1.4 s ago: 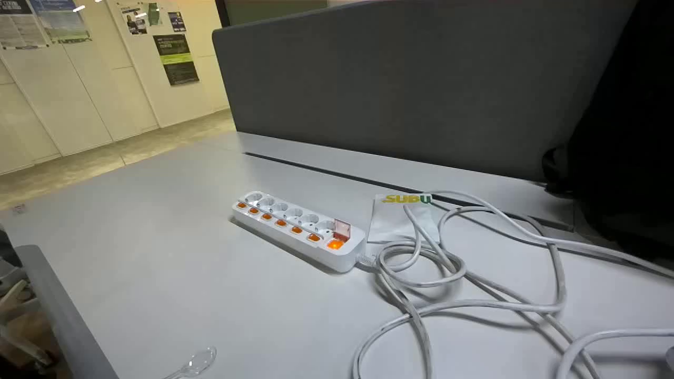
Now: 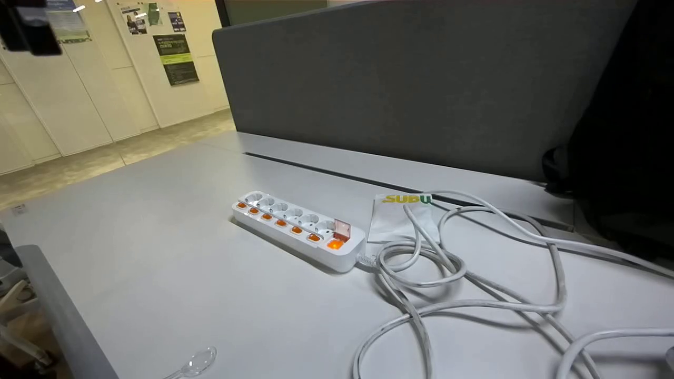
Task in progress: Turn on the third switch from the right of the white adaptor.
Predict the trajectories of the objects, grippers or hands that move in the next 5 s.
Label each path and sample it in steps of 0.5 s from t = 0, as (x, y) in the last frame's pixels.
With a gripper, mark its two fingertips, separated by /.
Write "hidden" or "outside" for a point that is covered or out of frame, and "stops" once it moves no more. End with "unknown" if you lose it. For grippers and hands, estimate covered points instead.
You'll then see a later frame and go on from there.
robot gripper: (40, 55)/(54, 54) (133, 84)/(144, 81) (226, 113)/(235, 108) (242, 131)/(250, 126) (258, 149)/(266, 144) (273, 167)/(281, 163) (282, 194)/(289, 190) (280, 214)/(287, 210) (288, 226)/(294, 221) stops

